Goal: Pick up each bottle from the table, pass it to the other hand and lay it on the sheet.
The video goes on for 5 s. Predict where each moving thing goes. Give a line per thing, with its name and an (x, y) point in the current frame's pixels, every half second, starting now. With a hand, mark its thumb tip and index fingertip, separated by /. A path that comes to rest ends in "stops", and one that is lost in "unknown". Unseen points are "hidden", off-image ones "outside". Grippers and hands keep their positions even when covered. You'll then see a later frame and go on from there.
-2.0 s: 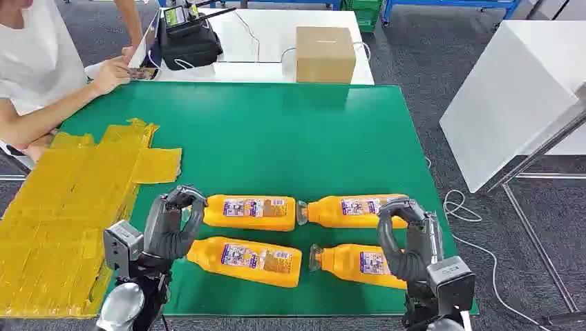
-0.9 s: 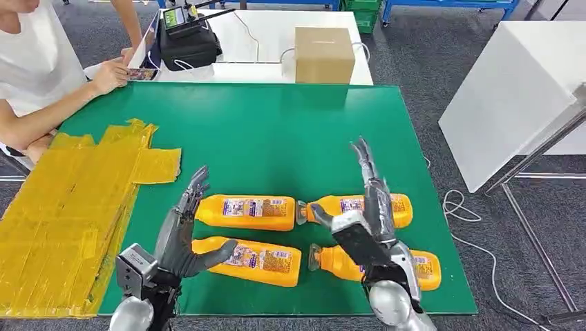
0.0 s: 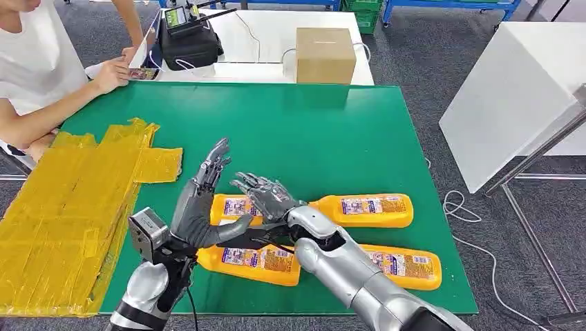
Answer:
left robot hand: (251, 217)/(226, 140) (255, 212)/(231, 138) (262, 210)/(239, 136) (269, 211)/(247, 136) (269, 213)/(247, 137) (269, 215)/(249, 139) (270, 216)/(249, 140) (277, 215)/(259, 137) (283, 217)/(266, 138) stops
right robot hand: (245, 224)/(231, 182) (262, 223)/(259, 184) (273, 221)/(277, 185) (276, 220)/(282, 185) (273, 220)/(280, 179) (264, 222)/(261, 182) (259, 222)/(251, 182) (269, 222)/(266, 186) (273, 222)/(274, 185) (271, 222)/(270, 187) (271, 219)/(268, 187)

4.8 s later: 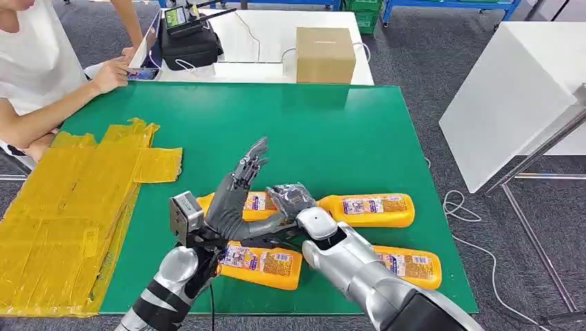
orange detergent bottle: (244, 207) (246, 198) (262, 154) (318, 114) (319, 114) (266, 131) (208, 149) (167, 158) (157, 159) (114, 159) (71, 159)
left robot hand: (283, 216)/(266, 138) (282, 217)/(263, 139) (272, 218)/(252, 143) (254, 209)/(233, 141) (241, 192)/(222, 125) (240, 186)/(220, 117) (241, 187)/(221, 114) (230, 189)/(214, 112) (219, 182)/(195, 138) (178, 165)/(143, 132) (136, 149)/(92, 126)
right robot hand: (270, 221)/(267, 189) (273, 215)/(269, 183) (289, 185)/(293, 146) (318, 164)/(344, 127) (309, 174)/(343, 133) (277, 190)/(301, 141) (245, 204)/(259, 147) (224, 211)/(229, 151) (218, 212)/(221, 153) (252, 216)/(275, 148) (286, 219)/(330, 143)

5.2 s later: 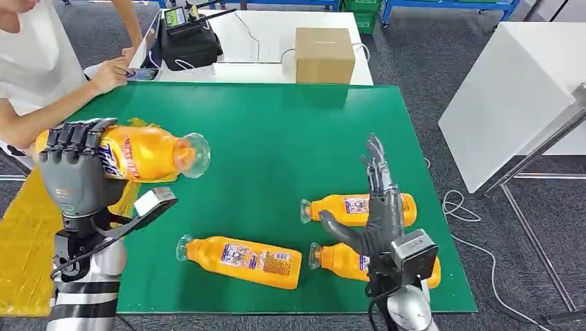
orange detergent bottle: (121, 154) (116, 173) (117, 197) (122, 199) (127, 199) (132, 200) (132, 200) (132, 200) (132, 200) (132, 200) (136, 132)
orange detergent bottle: (243, 262) (243, 262) (243, 262) (243, 260) (243, 260) (243, 260) (243, 260) (243, 260) (245, 256) (250, 248) (250, 245)
left robot hand: (119, 178)/(114, 121) (125, 189)/(118, 151) (129, 208)/(120, 178) (141, 212)/(126, 173) (157, 209)/(150, 170) (172, 204)/(171, 165) (182, 196)/(165, 147) (193, 187)/(159, 128) (197, 184)/(153, 120) (194, 187)/(146, 126) (201, 181)/(157, 116)
right robot hand: (322, 214)/(370, 140) (352, 211)/(403, 144) (357, 208)/(410, 142) (356, 204)/(412, 136) (349, 205)/(400, 137) (335, 212)/(377, 145) (299, 237)/(320, 173) (262, 263)/(264, 201) (251, 280)/(240, 222) (279, 283)/(266, 231) (283, 269)/(272, 226)
human hand on the left: (124, 59)/(133, 70) (123, 59)/(132, 71) (123, 59)/(130, 71) (127, 60)/(134, 72) (126, 60)/(135, 72) (126, 60)/(134, 71) (126, 60)/(135, 72) (126, 60)/(137, 72) (123, 92)/(125, 108) (115, 173)/(92, 198) (109, 122)/(125, 155)

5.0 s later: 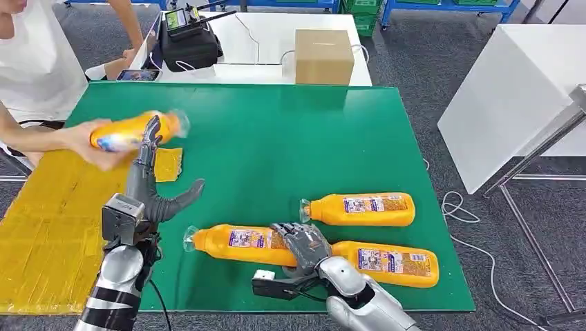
orange detergent bottle: (136, 132) (125, 66) stops
orange detergent bottle: (250, 245) (252, 240) (282, 193) (296, 170) (258, 176) (208, 193) (195, 196) (188, 190) (143, 172) (141, 174) (135, 191)
left robot hand: (201, 181)/(157, 116) (204, 177)/(158, 112) (212, 201)/(177, 133) (218, 216)/(193, 145) (224, 229)/(223, 156) (220, 214)/(220, 149) (211, 207)/(208, 150) (182, 181)/(163, 146) (150, 168)/(118, 135) (172, 186)/(168, 144) (169, 204)/(176, 171)
right robot hand: (283, 269)/(272, 226) (283, 264)/(275, 221) (300, 234)/(315, 191) (305, 220)/(335, 175) (279, 226)/(301, 177) (244, 240)/(255, 186) (235, 243)/(245, 189) (248, 237)/(268, 183) (307, 207)/(361, 157) (357, 191)/(436, 143) (390, 189)/(485, 144)
human hand on the left: (109, 122)/(125, 155) (128, 84)/(154, 93) (117, 80)/(132, 89) (112, 63)/(122, 71) stops

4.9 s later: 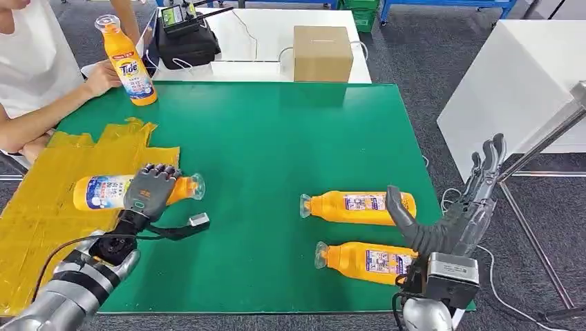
orange detergent bottle: (137, 191) (124, 191) (123, 190) (142, 205) (167, 228) (167, 228) (167, 228) (167, 228) (157, 213) (115, 133) (111, 80)
left robot hand: (171, 203)/(179, 170) (158, 210)/(165, 173) (155, 216)/(156, 175) (168, 240)/(165, 189) (189, 283)/(186, 213) (199, 293)/(193, 215) (205, 291)/(196, 200) (208, 268)/(196, 183) (214, 249)/(203, 173) (219, 239)/(211, 167) (219, 234)/(210, 168)
right robot hand: (392, 188)/(488, 144) (381, 192)/(472, 144) (374, 198)/(456, 147) (372, 204)/(448, 151) (372, 205)/(442, 151) (370, 205)/(433, 150) (376, 217)/(399, 157) (397, 218)/(404, 160) (385, 209)/(384, 154) (357, 210)/(349, 163) (378, 214)/(367, 164)
human hand on the left: (111, 63)/(124, 72) (111, 66)/(124, 74) (113, 69)/(125, 76) (113, 69)/(126, 77) (112, 67)/(125, 76) (112, 67)/(125, 76) (103, 111)/(110, 123) (129, 159)/(123, 175) (133, 174)/(124, 202) (106, 125)/(120, 145) (108, 97)/(130, 104)

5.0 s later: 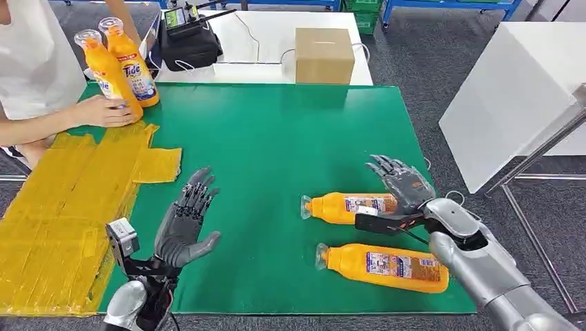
orange detergent bottle: (361, 208) (361, 208) (361, 208) (360, 206) (360, 193) (364, 165) (370, 137) (264, 168) (215, 206) (201, 215) (184, 205)
left robot hand: (219, 234)/(210, 168) (218, 231)/(208, 166) (223, 227)/(213, 163) (226, 225)/(218, 162) (229, 228)/(222, 165) (232, 233)/(224, 170) (233, 231)/(223, 168) (237, 228)/(221, 171) (235, 234)/(227, 170) (228, 228)/(222, 185) (209, 208)/(199, 181)
right robot hand: (378, 214)/(367, 164) (381, 222)/(372, 176) (372, 225)/(362, 188) (368, 222)/(358, 187) (365, 212)/(359, 175) (359, 188)/(372, 152) (348, 164)/(390, 138) (267, 205)/(287, 164) (235, 241)/(234, 192) (226, 247)/(222, 195) (229, 251)/(233, 192)
human hand on the left: (108, 97)/(130, 104) (94, 80)/(97, 86) (103, 81)/(113, 90) stops

